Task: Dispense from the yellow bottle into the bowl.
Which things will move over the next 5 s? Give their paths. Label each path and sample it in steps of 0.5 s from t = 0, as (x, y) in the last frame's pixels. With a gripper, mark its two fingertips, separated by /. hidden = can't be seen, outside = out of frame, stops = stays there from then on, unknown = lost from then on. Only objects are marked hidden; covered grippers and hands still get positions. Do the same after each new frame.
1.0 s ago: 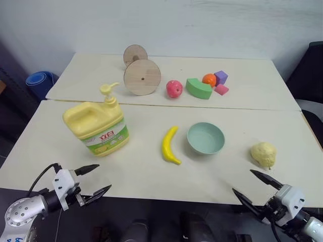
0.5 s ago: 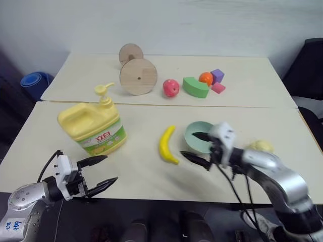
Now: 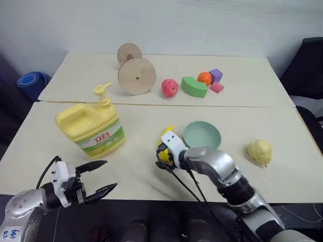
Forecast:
yellow banana: (167, 145) (206, 143) (244, 142) (242, 145) (235, 147) (235, 147) (235, 147) (235, 147) hidden hidden hidden
light green bowl: (204, 138) (204, 138) (204, 138) (204, 138) (204, 138) (198, 130) (182, 111) (158, 94) (134, 85) (112, 84) (107, 84)
left gripper: (107, 161)/(118, 183) (121, 153)/(130, 176) (134, 144)/(141, 168) (135, 143)/(142, 168) (126, 145)/(134, 168) (118, 134)/(127, 154) (99, 103)/(108, 116) (83, 72)/(86, 75) (93, 74)/(94, 76) (95, 75)/(96, 77) (96, 77)/(97, 79)
right gripper: (166, 152)/(155, 162) (208, 151)/(199, 160) (250, 151)/(242, 157) (250, 147)/(239, 158) (224, 139)/(213, 155) (192, 136)/(182, 150) (176, 121)/(171, 130) (153, 106)/(151, 112) (131, 97)/(129, 104) (111, 96)/(109, 103) (106, 95)/(105, 103)

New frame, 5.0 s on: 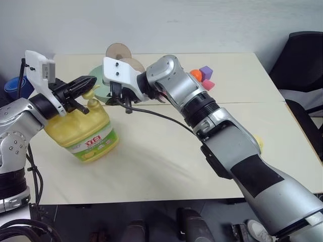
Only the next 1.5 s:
light green bowl: (107, 84) (108, 89) (106, 85) (176, 111)
left gripper: (96, 77)/(97, 79) (99, 83)/(100, 85) (94, 79)/(95, 81) (116, 133)/(117, 135)
right gripper: (106, 95)/(105, 103) (107, 100)/(106, 108) (106, 96)/(104, 104) (175, 120)/(170, 126)

